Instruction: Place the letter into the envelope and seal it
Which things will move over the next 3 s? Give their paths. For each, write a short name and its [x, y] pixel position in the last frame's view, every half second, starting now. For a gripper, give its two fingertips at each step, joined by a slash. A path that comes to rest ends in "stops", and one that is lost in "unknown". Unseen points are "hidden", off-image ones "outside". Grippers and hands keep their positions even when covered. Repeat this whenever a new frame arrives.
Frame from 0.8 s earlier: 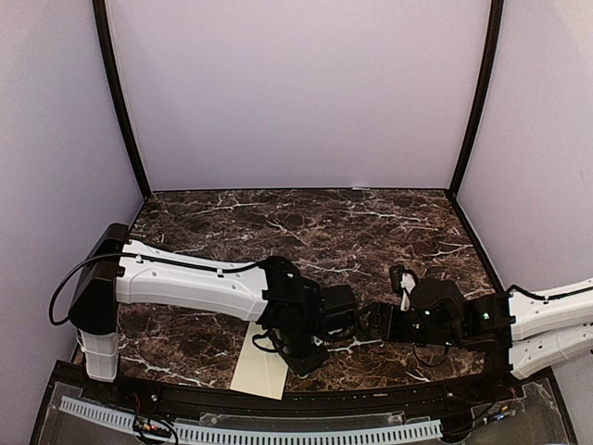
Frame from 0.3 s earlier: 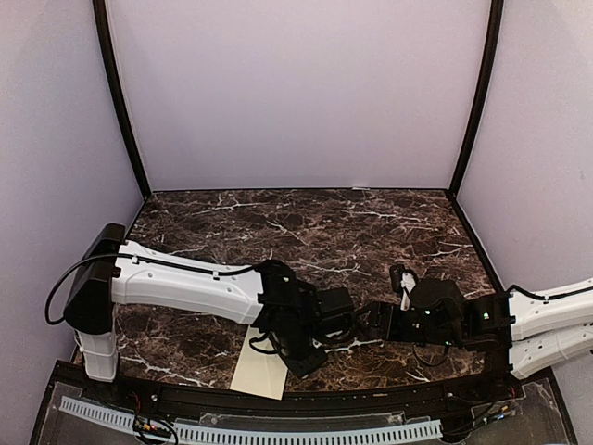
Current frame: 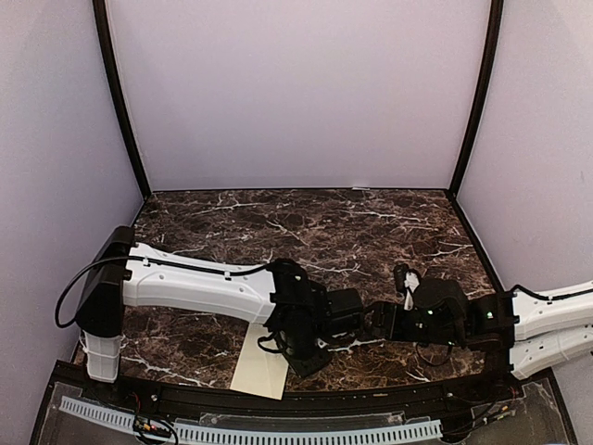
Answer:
robot's left gripper: [300, 359]/[307, 369] [299, 349]/[315, 371] [304, 328]/[329, 354] [281, 262]/[310, 275] [166, 227]/[191, 217] [108, 248]/[134, 234] [108, 253]/[136, 242]
robot's right gripper: [355, 315]/[381, 319] [358, 313]/[384, 318] [359, 289]/[384, 298] [368, 271]/[398, 279] [401, 230]/[430, 241] [450, 226]/[478, 235] [462, 234]/[493, 241]

